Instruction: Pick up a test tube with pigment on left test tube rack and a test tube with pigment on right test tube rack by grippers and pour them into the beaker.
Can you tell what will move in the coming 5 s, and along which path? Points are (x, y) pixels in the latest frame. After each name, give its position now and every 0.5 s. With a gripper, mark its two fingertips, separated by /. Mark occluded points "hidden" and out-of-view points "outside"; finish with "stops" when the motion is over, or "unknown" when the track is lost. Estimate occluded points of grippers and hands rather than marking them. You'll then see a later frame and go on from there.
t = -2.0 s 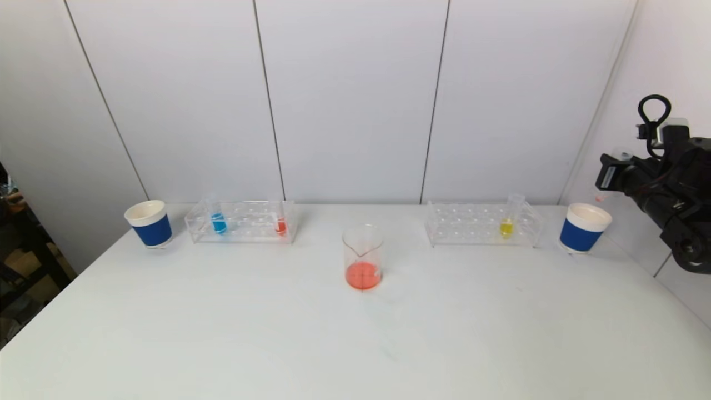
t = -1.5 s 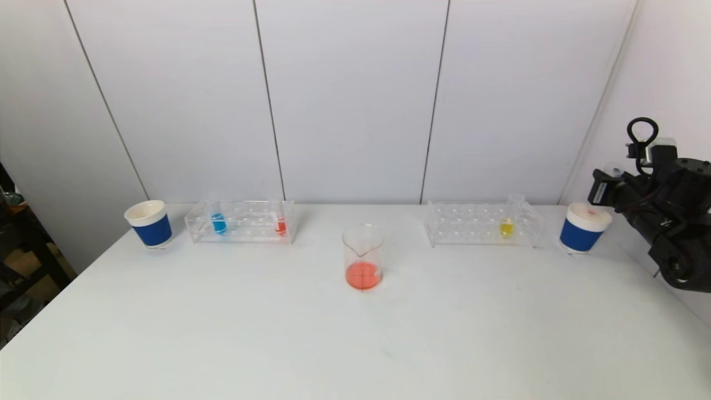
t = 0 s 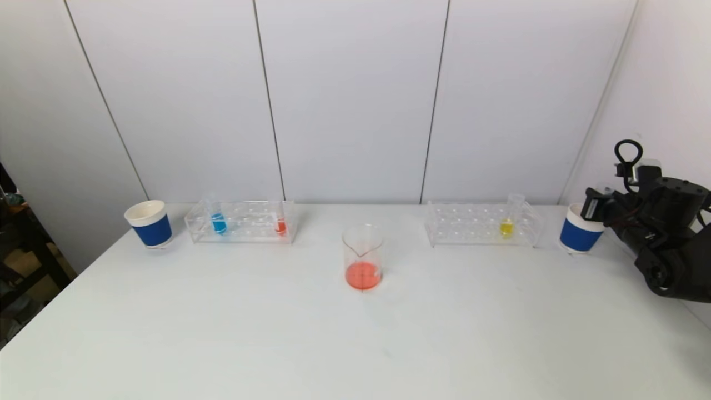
empty clear test tube: (593, 210) (592, 212) (593, 211) (593, 211) (593, 210) (593, 210) (593, 210) (584, 222) stops
robot's right gripper: (595, 187)/(609, 189) (595, 190)/(608, 192) (595, 189)/(609, 190) (596, 186)/(609, 187) (596, 187)/(609, 188) (596, 188)/(609, 189) (595, 187)/(610, 189) (581, 184)/(624, 190) (576, 184)/(629, 191) (586, 172)/(641, 179) (615, 151)/(680, 158)

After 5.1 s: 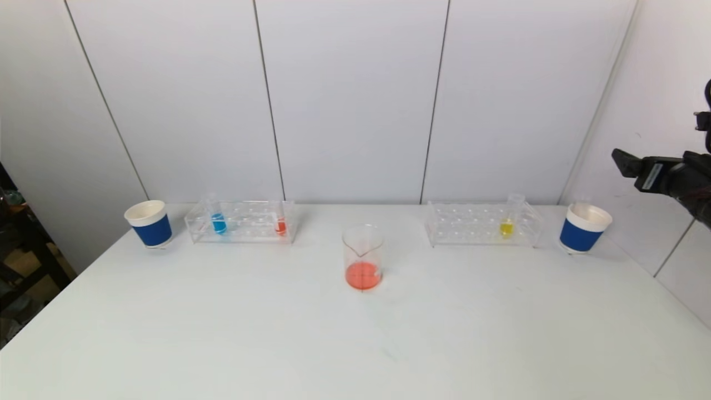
robot's right gripper: (621, 149)/(688, 156) (686, 149)/outside outside (705, 233)/outside outside outside outside outside stops

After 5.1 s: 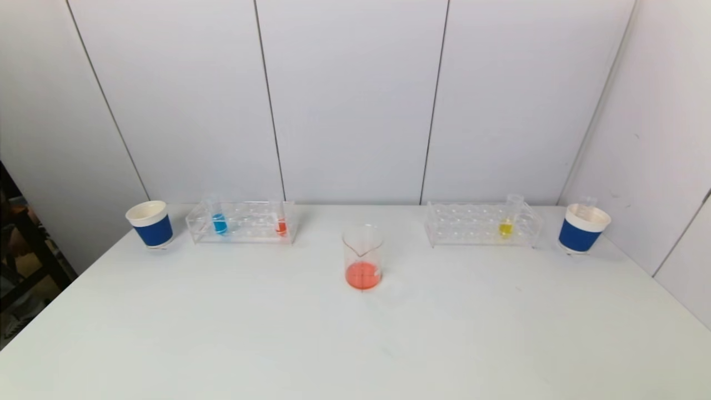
robot's left gripper: outside outside outside outside/(67, 132) (100, 171)/(164, 175) (149, 183)/(199, 187) (157, 190)/(204, 192) (167, 197)/(211, 198) (175, 202)/(217, 203) (178, 205)/(217, 207) (181, 205)/(220, 207)

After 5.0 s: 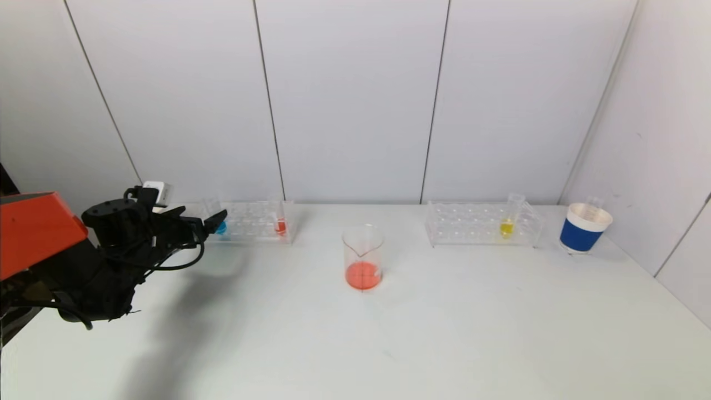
robot's left gripper: (181, 205)/(220, 207) (185, 201)/(222, 203) (188, 199)/(224, 202) (188, 198)/(223, 201) (188, 198)/(223, 201) (189, 198)/(223, 201) (188, 194)/(223, 196) (189, 193)/(224, 196) (189, 194)/(224, 197) (195, 194)/(229, 197) (197, 195)/(232, 199)

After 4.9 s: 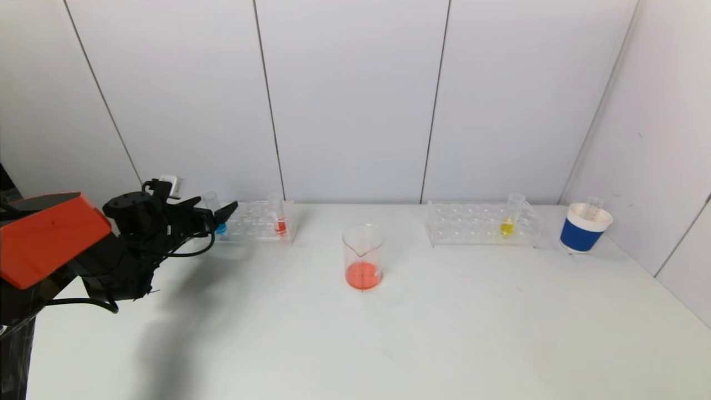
test tube with blue liquid: (217, 214) (217, 214) (217, 214) (216, 214) (216, 213) (216, 213) (215, 213) (214, 207) (213, 201) (212, 195) (210, 188)
robot's left gripper: (197, 195)/(231, 199) (200, 195)/(233, 199) (200, 195)/(234, 199) (200, 195)/(232, 198) (212, 196)/(221, 197) (212, 196)/(221, 197) (213, 196)/(221, 197) (211, 189)/(220, 190) (209, 183)/(218, 183) (208, 176)/(217, 177) (206, 168)/(215, 169)

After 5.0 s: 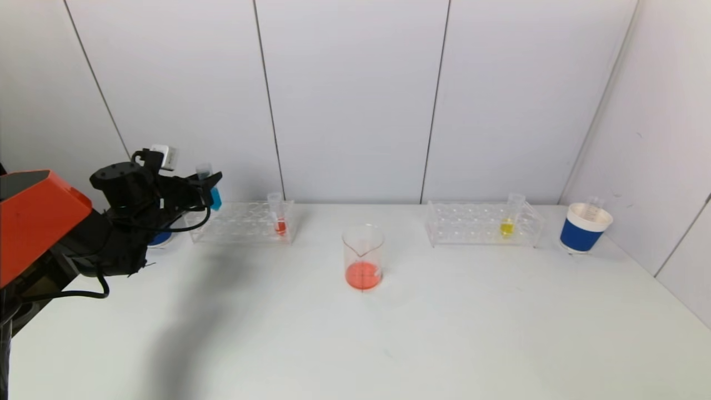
test tube with blue liquid: (210, 188) (218, 177) (226, 166) (238, 155) (267, 143) (293, 153) (319, 163) (332, 171) (335, 178) (336, 185) (337, 188)
robot's left gripper: (206, 168)/(215, 169) (203, 158)/(212, 159) (209, 147)/(218, 148) (235, 131)/(244, 133) (267, 117)/(277, 121) (297, 126)/(306, 131) (331, 141)/(339, 148) (342, 151)/(349, 160) (345, 158)/(352, 168) (352, 170)/(357, 181) (353, 173)/(358, 184)

